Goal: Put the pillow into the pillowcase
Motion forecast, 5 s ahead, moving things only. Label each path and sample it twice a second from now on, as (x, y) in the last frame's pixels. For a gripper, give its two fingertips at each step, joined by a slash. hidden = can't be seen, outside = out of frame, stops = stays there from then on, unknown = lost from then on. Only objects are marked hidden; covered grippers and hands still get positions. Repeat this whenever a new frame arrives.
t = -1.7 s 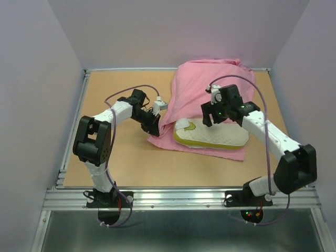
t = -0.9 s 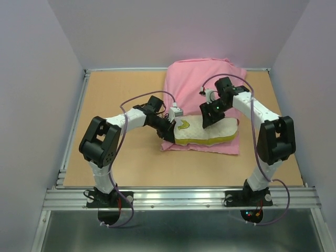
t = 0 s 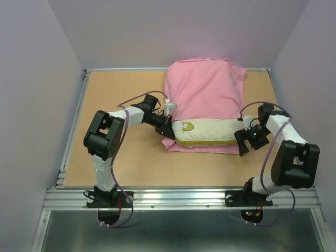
white pillow with yellow band: (206, 106) (205, 105) (204, 105) (205, 103) (208, 98) (211, 93) (215, 82) (219, 68) (218, 65) hidden hidden
pink pillowcase: (204, 106) (204, 105) (203, 105) (204, 102) (205, 97) (207, 92) (210, 85) (214, 77) (209, 71) (203, 62) (200, 54)
robot's left gripper: (175, 138)/(175, 138) (175, 138)/(175, 138) (173, 135)/(173, 135) (172, 136)/(172, 136) (167, 108)/(167, 108) (166, 98)/(166, 98) (163, 79)/(163, 79) (158, 61)/(158, 61) (151, 17)/(151, 17) outside outside
robot's right gripper: (241, 155)/(254, 150) (235, 156)/(248, 149) (230, 147)/(243, 141) (238, 145)/(239, 145) (248, 116)/(249, 116) (249, 105)/(251, 104) (258, 78)/(260, 78) (263, 60)/(263, 60) (285, 20)/(285, 20) outside outside

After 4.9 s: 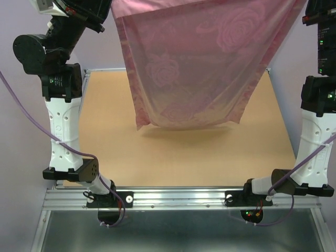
white pillow with yellow band: hidden hidden hidden hidden hidden hidden (176, 120) (198, 113) (204, 112) stops
pink pillowcase: (200, 55) (200, 49) (200, 44) (188, 67) (173, 121) (169, 123) (173, 125) (193, 123) (194, 122) stops
robot's left gripper: outside outside outside (121, 60)/(121, 60) (125, 137)/(125, 137) (101, 122)/(110, 133) (135, 101)/(143, 107) (186, 87)/(194, 96) (135, 94)/(146, 99) (119, 111)/(134, 112) (112, 108)/(127, 107)
robot's right gripper: outside outside outside (267, 74)/(267, 74) (232, 150)/(237, 137) (237, 144)/(246, 127) (221, 106)/(231, 99) (224, 117)/(234, 108) (196, 133)/(204, 126) (175, 113)/(188, 103) (160, 122)/(173, 110)

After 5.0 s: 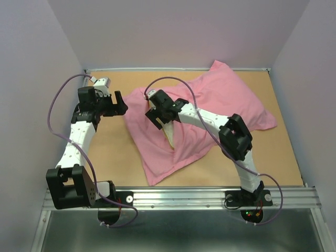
white pillow with yellow band: (204, 110) (205, 108) (207, 107) (208, 106) (210, 106) (212, 107) (214, 108) (216, 111) stops
pink pillowcase: (194, 120) (197, 117) (200, 114) (202, 113) (203, 113) (204, 113) (205, 115) (204, 119) stops
robot's left gripper: (112, 108)/(127, 107) (117, 120)/(131, 119) (143, 120)/(149, 120) (153, 116)/(166, 116) (154, 106)/(167, 106) (154, 106)/(158, 107) (143, 100)/(143, 100) (145, 89)/(152, 92) (151, 113)/(159, 115) (151, 110)/(159, 113) (151, 99)/(151, 99)
robot's right gripper: (160, 122)/(173, 111) (168, 117)/(169, 117) (172, 107)/(172, 106) (172, 106)/(173, 106) (174, 101)/(175, 101) (175, 103)/(176, 104) (181, 112)/(182, 112) (181, 124)/(182, 123) (181, 124)/(182, 123) (181, 124)/(182, 124) (182, 127)/(183, 126)

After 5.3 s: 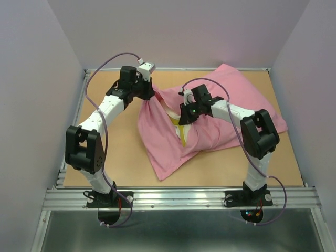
robot's left gripper: (154, 93)/(154, 93) (153, 108)/(156, 111) (156, 106)/(159, 119) (166, 123)/(164, 134) (170, 142)/(170, 142) (170, 144)/(170, 144) (173, 135)/(173, 135) (181, 129)/(181, 129) (173, 112)/(174, 124) (161, 122)/(166, 131) (186, 113)/(186, 113)
robot's right gripper: (180, 124)/(181, 124) (175, 118)/(176, 118) (174, 117)/(175, 117) (174, 117)/(175, 117) (173, 115)/(174, 115) (168, 112)/(177, 113) (179, 122)/(182, 121) (184, 121)/(184, 121) (190, 121)/(190, 121) stops

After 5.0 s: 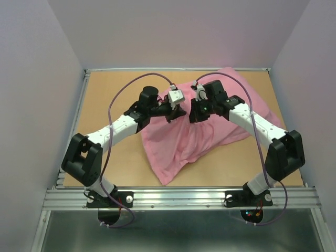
pink pillowcase: (205, 119) (206, 120) (207, 120) (196, 117) (195, 115) (195, 115) (195, 113) (191, 97) (200, 98) (190, 117) (190, 118)
robot's left gripper: (186, 113)/(186, 113) (182, 110)/(185, 115) (151, 102)/(159, 109) (126, 108)/(137, 109) (127, 121)/(137, 135) (137, 139)/(142, 154) (138, 142)/(140, 145) (131, 112)/(131, 112) (113, 74)/(113, 74) (117, 63)/(128, 69) (91, 65)/(109, 69)
robot's right gripper: (188, 121)/(188, 121) (193, 112)/(193, 112) (180, 122)/(180, 122) (152, 118)/(152, 118) (197, 109)/(211, 98) (245, 156)/(255, 141) (254, 135)/(254, 135) (261, 104)/(261, 103) (293, 49)/(293, 49) (250, 66)/(265, 59) (255, 81)/(274, 72)

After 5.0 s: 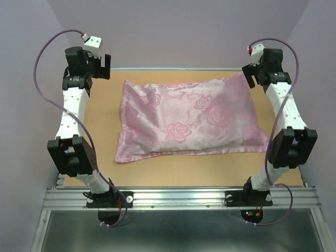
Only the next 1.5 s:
pink pillowcase: (190, 118) (190, 118) (178, 115) (176, 114)
robot's left gripper: (91, 65)/(109, 69) (124, 115)/(137, 121) (122, 107)/(137, 112) (118, 110)/(134, 114)
robot's right gripper: (255, 81)/(274, 72) (235, 130)/(249, 122) (215, 126)/(229, 121) (218, 120)/(234, 116)

